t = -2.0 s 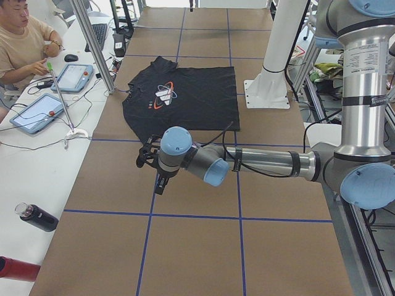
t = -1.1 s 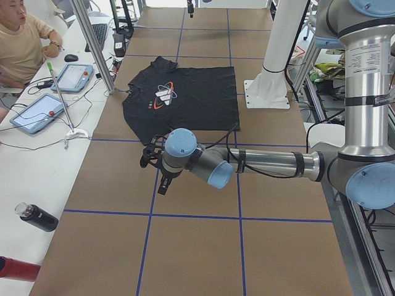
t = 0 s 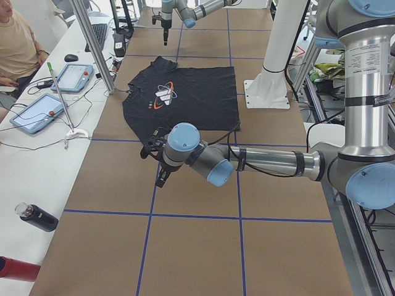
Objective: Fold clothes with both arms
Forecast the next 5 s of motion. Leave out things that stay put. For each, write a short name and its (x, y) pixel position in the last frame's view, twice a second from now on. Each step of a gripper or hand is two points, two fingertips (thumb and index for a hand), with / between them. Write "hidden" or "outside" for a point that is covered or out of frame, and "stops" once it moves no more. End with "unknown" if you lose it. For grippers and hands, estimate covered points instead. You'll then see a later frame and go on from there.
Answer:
hand on the left: (17, 82)/(17, 86) (24, 78)/(23, 84) (31, 75)/(29, 81) (34, 74)/(32, 79) stops
hand on the right: (39, 59)/(39, 65) (40, 60)/(40, 66) (41, 61)/(40, 66) (40, 62)/(39, 67) (39, 63)/(37, 68) (39, 63)/(37, 68) (39, 63)/(37, 68) (38, 64)/(36, 68) (36, 65)/(34, 69) stops
robot's left gripper: (160, 182)/(170, 163) (159, 183)/(170, 164) (160, 183)/(170, 164) (160, 183)/(170, 164) (160, 183)/(170, 164) (160, 183)/(170, 164) (160, 183)/(170, 164) (159, 182)/(170, 163) (159, 182)/(170, 163) (151, 173)/(162, 155) (139, 148)/(148, 132)
robot's right gripper: (166, 44)/(167, 39) (161, 48)/(163, 44) (160, 56)/(162, 51) (158, 57)/(160, 52) (158, 57)/(160, 53) (159, 58)/(160, 55) (158, 56)/(158, 56) (157, 60)/(157, 60) (156, 71)/(156, 71) (154, 76)/(155, 75) (157, 73)/(161, 71)

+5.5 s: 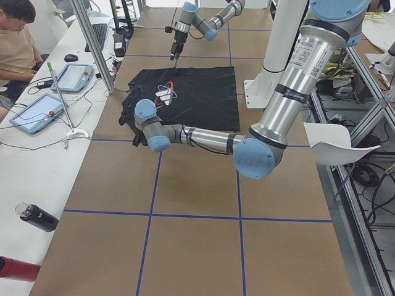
robot's left gripper: (138, 143)/(146, 129) (140, 146)/(146, 134) (143, 147)/(147, 138) (144, 147)/(147, 139) (144, 146)/(147, 140) (145, 146)/(147, 141) (146, 142)/(146, 142) (147, 124)/(147, 124) (150, 107)/(150, 107) (150, 104)/(150, 104) (153, 105)/(154, 96)

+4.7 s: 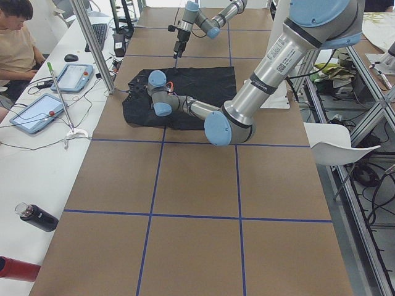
robot's left gripper: (151, 104)/(151, 103) (156, 104)/(158, 94) (169, 102)/(170, 90) (175, 94)/(176, 81) (174, 93)/(175, 80) (172, 94)/(174, 82) (172, 96)/(173, 83) stops
robot's right gripper: (175, 58)/(179, 57) (176, 57)/(181, 56) (191, 61)/(196, 59) (209, 60)/(215, 57) (223, 66)/(229, 63) (230, 67)/(236, 63) (232, 67)/(236, 64) stops

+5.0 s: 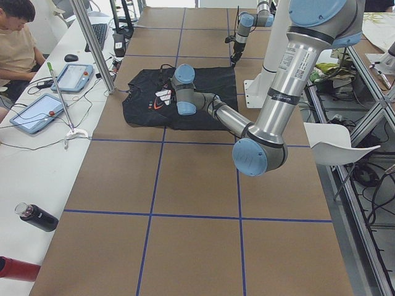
black printed T-shirt: (182, 99) (184, 97) (187, 96) (191, 94) stops
hand on the left: (37, 73)/(35, 79) (37, 73)/(35, 79) (37, 73)/(35, 78) (37, 73)/(35, 78) (37, 73)/(35, 78) (37, 72)/(35, 78) (37, 72)/(35, 78) (37, 72)/(35, 77) (37, 72)/(35, 77) (27, 77)/(26, 86) (17, 81)/(17, 93)
robot's left gripper: (172, 98)/(173, 85) (173, 97)/(174, 84) (189, 100)/(188, 88) (218, 111)/(215, 100) (238, 119)/(233, 109) (246, 126)/(240, 118) (249, 129)/(243, 121) stops
robot's right gripper: (233, 67)/(234, 66) (234, 64)/(234, 64) (239, 59)/(239, 59) (243, 59)/(243, 59) stops

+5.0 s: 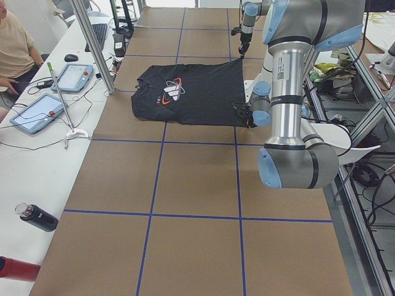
black printed T-shirt: (191, 94) (191, 94) (191, 94) (189, 93) (185, 92) (181, 92) (174, 93) (167, 94) stops
hand on the left: (17, 81)/(17, 93) (11, 82)/(13, 91) (5, 82)/(9, 88) (3, 82)/(7, 87) (4, 81)/(7, 86) (6, 80)/(8, 85) (19, 78)/(18, 84) (32, 76)/(29, 83) (27, 77)/(24, 84) (19, 78)/(18, 85) (14, 79)/(13, 85)
hand on the right: outside outside (27, 73)/(28, 80) (20, 73)/(22, 80) (11, 74)/(13, 80) (5, 74)/(8, 80) (19, 71)/(20, 77) (32, 69)/(32, 74) (27, 70)/(27, 76) (20, 72)/(21, 79) (17, 73)/(17, 80)
robot's left gripper: (248, 127)/(245, 123) (247, 127)/(245, 124) (246, 124)/(246, 124) (247, 113)/(247, 113) (241, 98)/(241, 98) (222, 90)/(222, 90) (190, 94)/(190, 94) (170, 98)/(170, 97) (154, 100)/(154, 100) (144, 107)/(144, 107) (140, 110)/(140, 110)
robot's right gripper: (242, 58)/(242, 58) (242, 58)/(242, 58) (242, 58)/(242, 58) (242, 57)/(242, 57) (239, 54)/(239, 54) (225, 46)/(225, 46) (201, 40)/(201, 40) (185, 34)/(185, 34) (173, 40)/(173, 40) (162, 48)/(162, 48) (160, 52)/(160, 52)

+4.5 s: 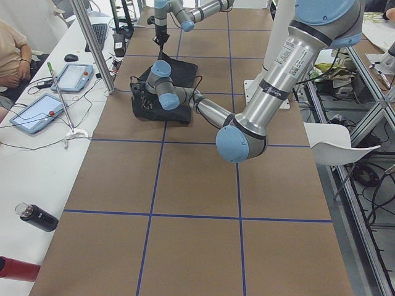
hand on the left: (19, 78)/(18, 85) (14, 79)/(12, 85) (12, 79)/(10, 85) (17, 79)/(16, 84) (22, 78)/(22, 83) (24, 77)/(24, 82) (22, 75)/(23, 80) (22, 74)/(22, 79) (22, 74)/(22, 79) (23, 72)/(22, 77) (23, 71)/(23, 76)
hand on the right: (19, 72)/(20, 79) (17, 73)/(16, 80) (16, 73)/(15, 80) (19, 72)/(18, 79) (23, 70)/(22, 77) (24, 68)/(24, 75) (22, 67)/(23, 74) (21, 66)/(22, 73) (20, 65)/(22, 72) (20, 62)/(22, 69) (19, 61)/(22, 68)
robot's left gripper: (144, 107)/(144, 107) (139, 110)/(139, 110) (136, 114)/(136, 114) (136, 116)/(134, 108) (137, 110)/(135, 101) stops
robot's right gripper: (162, 48)/(162, 48) (160, 53)/(160, 53) (159, 55)/(159, 55) (155, 55)/(159, 53) (167, 55)/(175, 53) (182, 58)/(190, 57) (183, 63)/(193, 63) (185, 67)/(194, 66) (187, 66)/(195, 66) (189, 66)/(197, 66) (191, 67)/(194, 67)

